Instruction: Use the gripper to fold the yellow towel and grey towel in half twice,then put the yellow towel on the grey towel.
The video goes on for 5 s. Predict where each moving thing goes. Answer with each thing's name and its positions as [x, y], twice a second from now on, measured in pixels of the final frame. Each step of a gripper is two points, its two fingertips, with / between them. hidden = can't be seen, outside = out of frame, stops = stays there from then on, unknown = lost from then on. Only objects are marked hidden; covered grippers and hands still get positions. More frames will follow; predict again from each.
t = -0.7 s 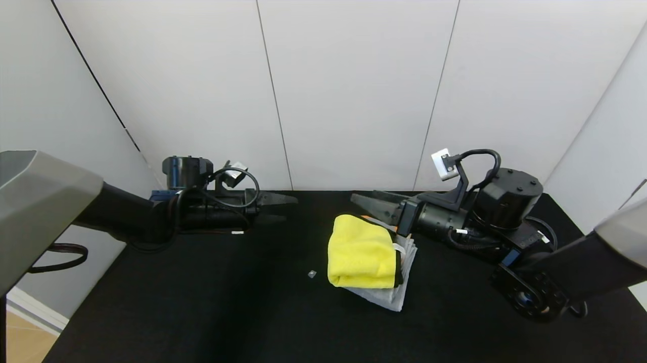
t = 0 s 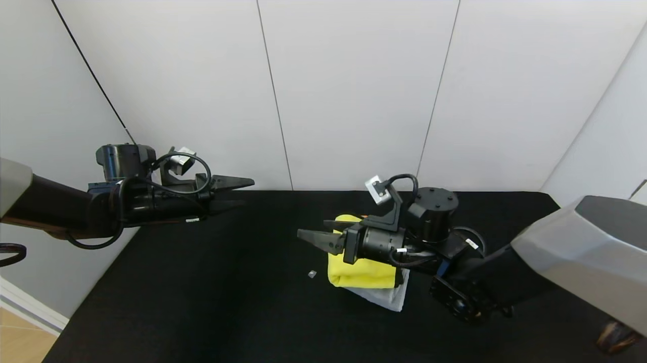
robot's left gripper: [245, 206]/[255, 186] [244, 205]/[255, 185] [245, 206]/[256, 186] [245, 206]/[256, 186] [248, 207]/[259, 187] [245, 215]/[264, 204] [211, 217]/[251, 217] [185, 226]/[239, 229] [124, 252]/[194, 255] [24, 289]/[111, 283] outside/[41, 355]
robot's right gripper: [302, 235]/[326, 226] [302, 246]/[326, 236] [310, 265]/[333, 256] [311, 268]/[334, 259] [313, 245]/[336, 237] [322, 231]/[346, 224] [330, 228]/[353, 221] [349, 238]/[376, 231] [420, 250]/[454, 238] [557, 239]/[598, 233] outside

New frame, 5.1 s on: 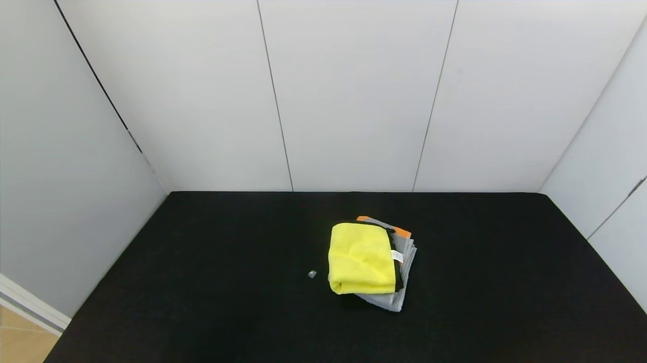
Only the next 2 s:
robot's right gripper: outside outside/[586, 216] outside stops

